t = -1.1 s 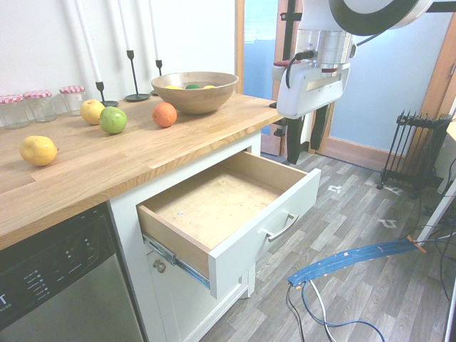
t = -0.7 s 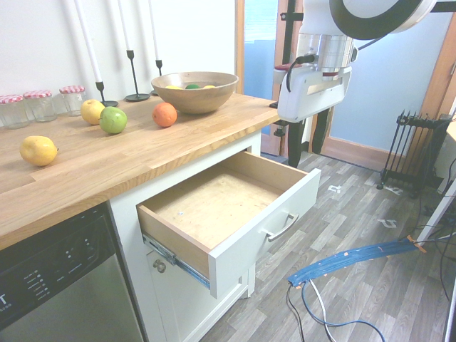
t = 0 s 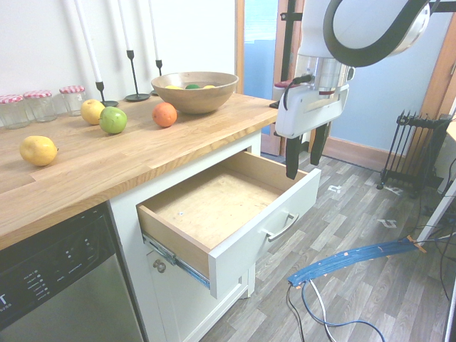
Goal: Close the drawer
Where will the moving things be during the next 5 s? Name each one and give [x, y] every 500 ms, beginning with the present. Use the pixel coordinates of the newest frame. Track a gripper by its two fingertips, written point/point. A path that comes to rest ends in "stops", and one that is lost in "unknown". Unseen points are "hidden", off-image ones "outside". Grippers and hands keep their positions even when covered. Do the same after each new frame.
white wooden drawer with metal handle: [228, 215] [228, 215] [228, 215] [228, 215] [228, 215] [227, 215] [225, 214] [220, 211] [214, 208] [208, 204] [197, 199]
robot gripper with black fingers: [291, 178]/[315, 165] [293, 207]/[316, 192] [298, 227]/[319, 212] [289, 250]/[309, 233] [284, 254]/[303, 236] [285, 250]/[298, 238] [286, 246]/[294, 240] [280, 241]/[286, 238] [272, 236]/[277, 233] [264, 232]/[269, 229] [249, 228]/[253, 226]

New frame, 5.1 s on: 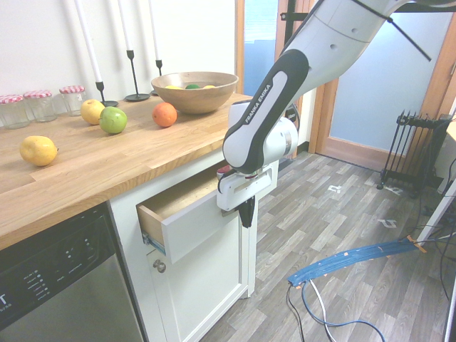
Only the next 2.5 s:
white wooden drawer with metal handle: [195, 197] [185, 192] [180, 190] stops
robot gripper with black fingers: [246, 227]/[249, 226] [231, 220]/[235, 219] [225, 217]/[229, 216] [231, 217]/[234, 216] [257, 217]/[263, 215] [284, 217]/[291, 214]

